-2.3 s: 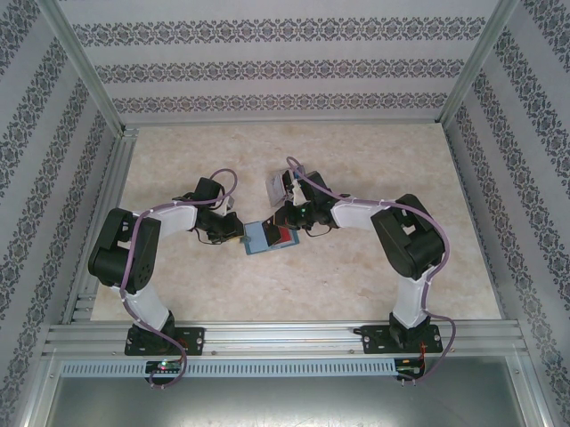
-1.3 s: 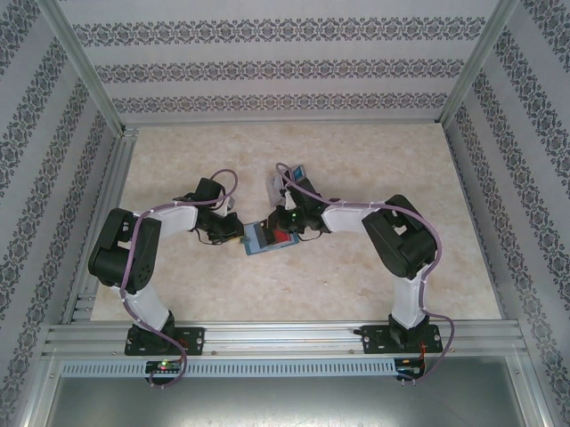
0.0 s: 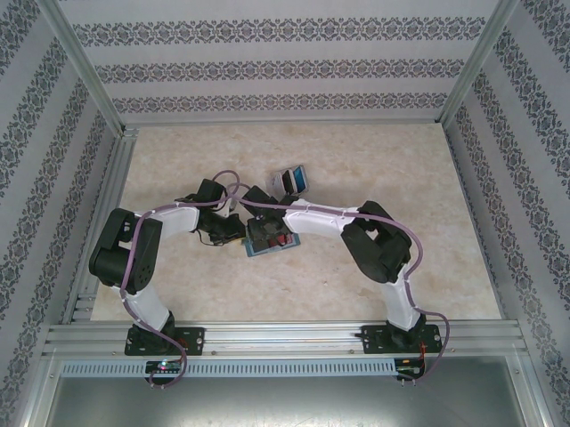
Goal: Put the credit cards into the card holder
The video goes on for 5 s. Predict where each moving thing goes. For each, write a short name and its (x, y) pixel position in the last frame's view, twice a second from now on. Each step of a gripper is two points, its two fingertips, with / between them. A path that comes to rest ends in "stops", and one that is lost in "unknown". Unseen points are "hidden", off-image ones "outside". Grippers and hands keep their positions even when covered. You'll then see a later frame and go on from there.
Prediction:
teal card holder: (273, 237) (273, 238) (274, 238) (275, 238) (273, 239) (269, 241) (263, 242) stops
robot's left gripper: (243, 238)/(245, 237) (243, 238)/(246, 237) (243, 238)/(246, 237) (244, 237)/(246, 236) (243, 237)/(246, 236) (244, 237)/(246, 236) (244, 237)/(247, 236) (243, 229)/(248, 228) (241, 224)/(248, 222) (243, 210)/(249, 207) (240, 215)/(246, 213)
robot's right gripper: (257, 233)/(268, 230) (270, 225)/(282, 223) (295, 233)/(307, 233) (292, 229)/(304, 233) (284, 226)/(294, 230) (274, 227)/(283, 230) (266, 223)/(276, 226) (265, 223)/(274, 226) (254, 222)/(263, 225) (251, 227)/(261, 230) (251, 229)/(261, 231)

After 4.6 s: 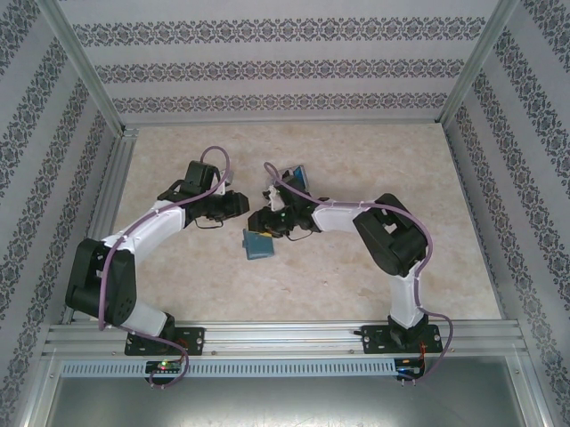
robot's left gripper: (243, 210)/(249, 208) (240, 215)/(246, 213) (254, 211)/(260, 209) (246, 224)/(251, 222) (250, 251)/(255, 249) (248, 231)/(254, 229) (250, 228)/(256, 226) (252, 236)/(258, 234) stops
robot's right gripper: (248, 230)/(257, 233) (254, 225)/(264, 227) (261, 248)/(269, 248) (266, 244)/(274, 244) (262, 217)/(270, 217) (274, 240)/(283, 238) (269, 247)/(279, 245) (269, 245)/(278, 241) (271, 249)/(276, 246) (278, 240)/(279, 239) (281, 236)/(281, 236)

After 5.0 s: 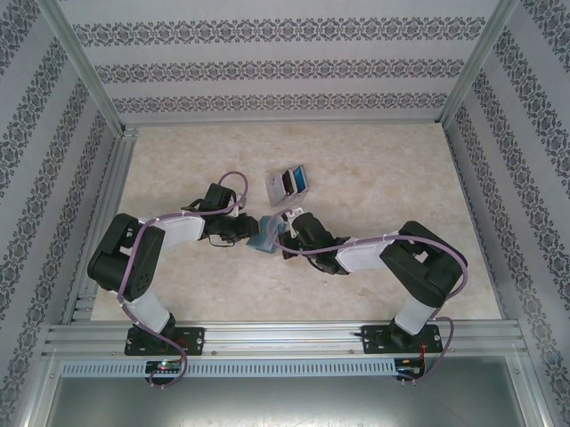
robot's right gripper: (281, 236)/(281, 236) (275, 235)/(283, 232) (281, 225)/(287, 226) (277, 235)/(287, 234) (281, 235)/(295, 233) (293, 237)/(305, 236) (291, 240)/(300, 241) (294, 239)/(300, 240) (295, 236)/(298, 236) stops

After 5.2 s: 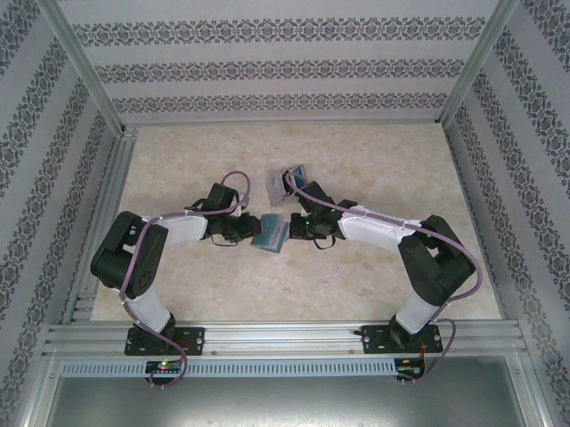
teal card holder: (270, 233) (271, 233) (272, 232) (276, 231) (289, 236) stops
robot's left gripper: (257, 234)/(262, 232) (259, 233)/(265, 231) (249, 223)/(255, 221) (262, 225)/(265, 223) (274, 233)/(278, 231) (277, 232)/(281, 231) stops
robot's right gripper: (294, 232)/(294, 232) (273, 229)/(274, 229) (279, 229)/(279, 229) (287, 232)/(288, 232) (302, 235)/(302, 235) (301, 236)/(301, 236) (297, 239)/(297, 239) (294, 236)/(295, 236) stops

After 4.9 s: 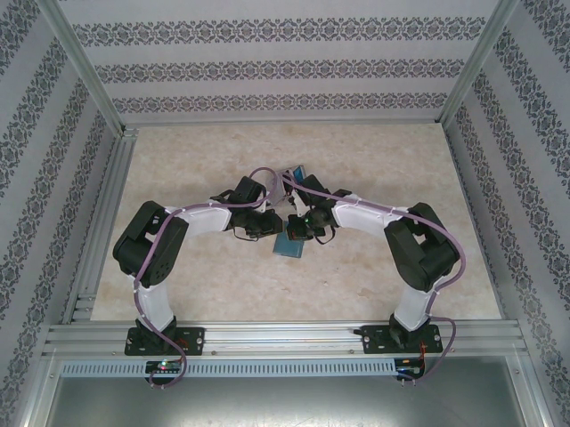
teal card holder: (289, 239) (289, 239) (289, 239) (289, 239) (303, 235) (316, 230) (322, 224) (329, 217) stops
robot's left gripper: (279, 232)/(282, 231) (279, 232)/(282, 231) (278, 232)/(282, 231) (276, 227)/(280, 226) (266, 219)/(271, 218) (236, 212)/(243, 211) (192, 205)/(210, 197) (157, 204)/(185, 187) (132, 201)/(163, 184) (141, 216)/(172, 205) (163, 206)/(193, 204)
robot's right gripper: (291, 238)/(291, 238) (291, 239)/(291, 239) (290, 239)/(290, 239) (291, 239)/(291, 239) (302, 236)/(303, 236) (317, 229)/(319, 229) (330, 213)/(338, 213) (333, 181)/(353, 178) (376, 182)/(411, 185) (385, 206)/(417, 210) (380, 195)/(412, 198)

